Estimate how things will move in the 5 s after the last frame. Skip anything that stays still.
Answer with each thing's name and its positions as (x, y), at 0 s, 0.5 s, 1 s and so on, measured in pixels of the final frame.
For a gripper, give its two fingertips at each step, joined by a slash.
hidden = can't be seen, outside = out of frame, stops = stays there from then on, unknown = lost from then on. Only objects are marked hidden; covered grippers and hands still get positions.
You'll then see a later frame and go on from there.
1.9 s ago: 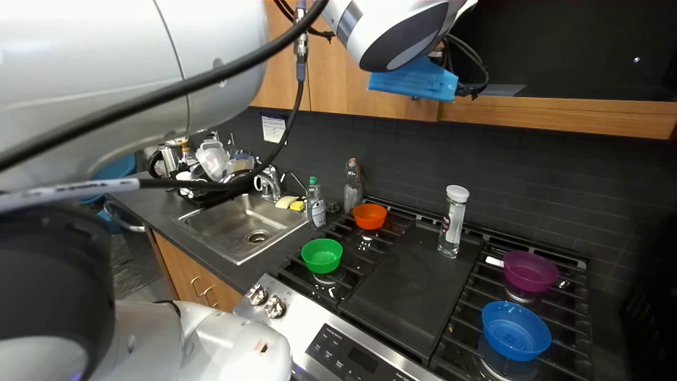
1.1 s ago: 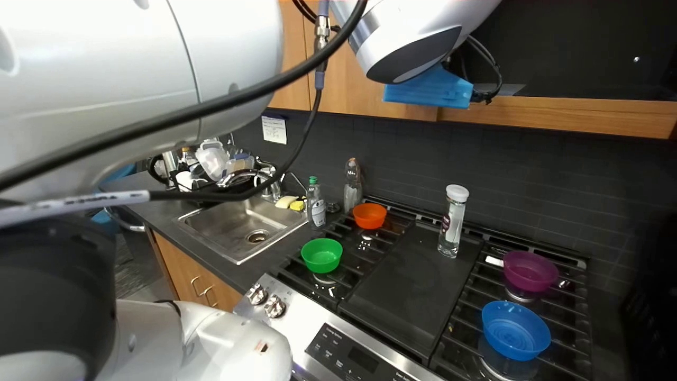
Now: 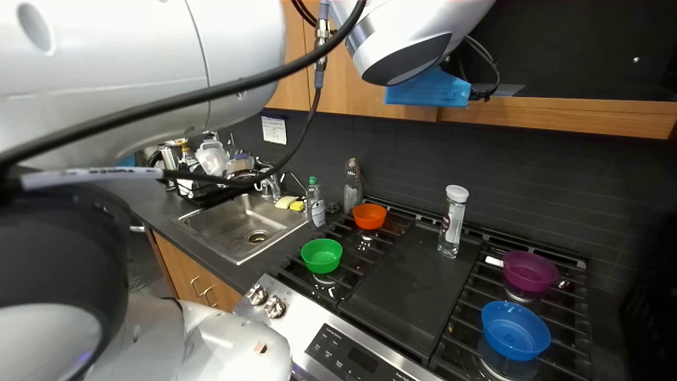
wooden cabinet door: (370, 55) (369, 55) (368, 55) (366, 56) (363, 56) (360, 57) (355, 58) (351, 58) (343, 59) stops
gripper: (413, 78)/(390, 77) (411, 78)/(406, 78) (409, 78)/(404, 79) (402, 80)/(396, 80) (392, 81)/(387, 81) (383, 82)/(378, 83) (374, 83)/(369, 84) (364, 84)/(358, 85) (349, 104)/(340, 104) (343, 105)/(329, 106) (341, 105)/(326, 106)

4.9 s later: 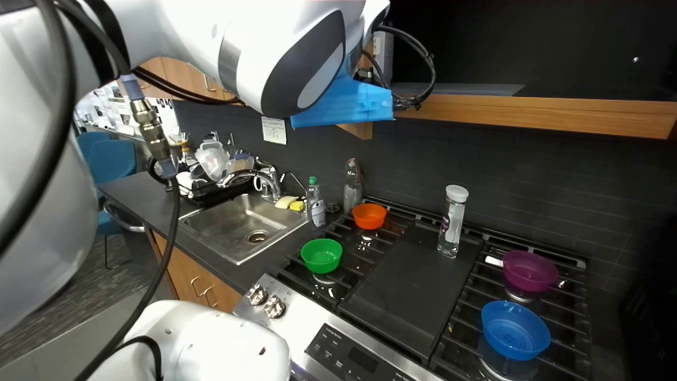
wooden cabinet door: (338, 60) (336, 60) (334, 60) (330, 61) (325, 61) (319, 62) (313, 62) (308, 62) (309, 62) (315, 62) (318, 62)
gripper: (342, 105)/(328, 106) (336, 105)/(328, 106) (332, 105)/(326, 106) (324, 106)/(318, 107) (316, 106)/(310, 108) (310, 107)/(304, 108) (299, 107)/(293, 108) (293, 108)/(285, 109) (293, 108)/(263, 115) (301, 108)/(259, 118) (305, 108)/(263, 118)

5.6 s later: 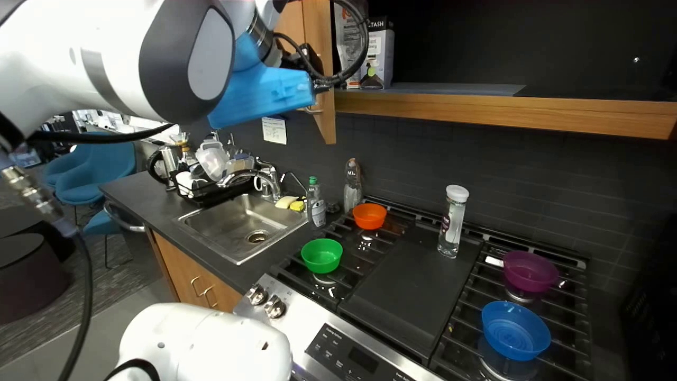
wooden cabinet door: (320, 61) (325, 61) (328, 61) (328, 61) (329, 61) (330, 61) (321, 62) (307, 62) (293, 61) (283, 61) (269, 60)
gripper: (312, 90)/(269, 101) (316, 65)/(271, 78) (321, 53)/(276, 68) (333, 42)/(288, 58) (359, 72)/(332, 76) (358, 84)/(333, 85) (353, 83)/(314, 86) (328, 81)/(287, 86) (294, 82)/(252, 88) (275, 89)/(233, 96) (264, 107)/(221, 116)

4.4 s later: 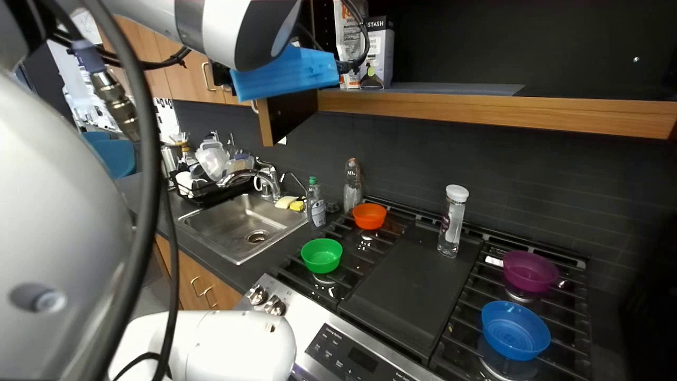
wooden cabinet door: (286, 61) (272, 61) (262, 60) (255, 60) (247, 59) stops
gripper: (278, 86)/(236, 94) (265, 103)/(222, 112) (254, 120)/(213, 130) (236, 122)/(196, 132) (214, 120)/(175, 132) (193, 125)/(154, 137) (192, 126)/(154, 137) (241, 118)/(206, 128) (293, 110)/(257, 119) (330, 120)/(293, 126) (362, 133)/(323, 134)

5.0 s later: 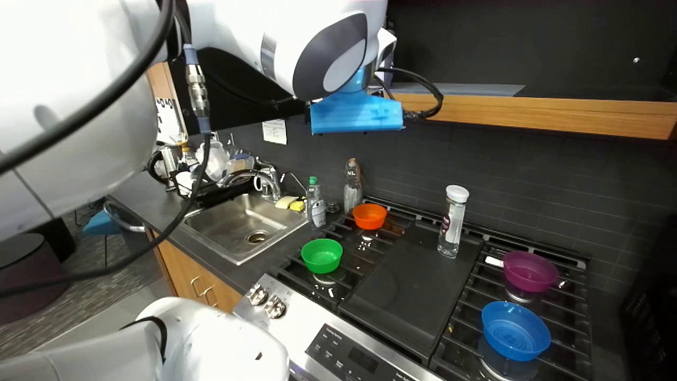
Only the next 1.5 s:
gripper: (362, 133)/(323, 134) (388, 149)/(347, 147) (428, 166)/(384, 163) (439, 171)/(395, 168)

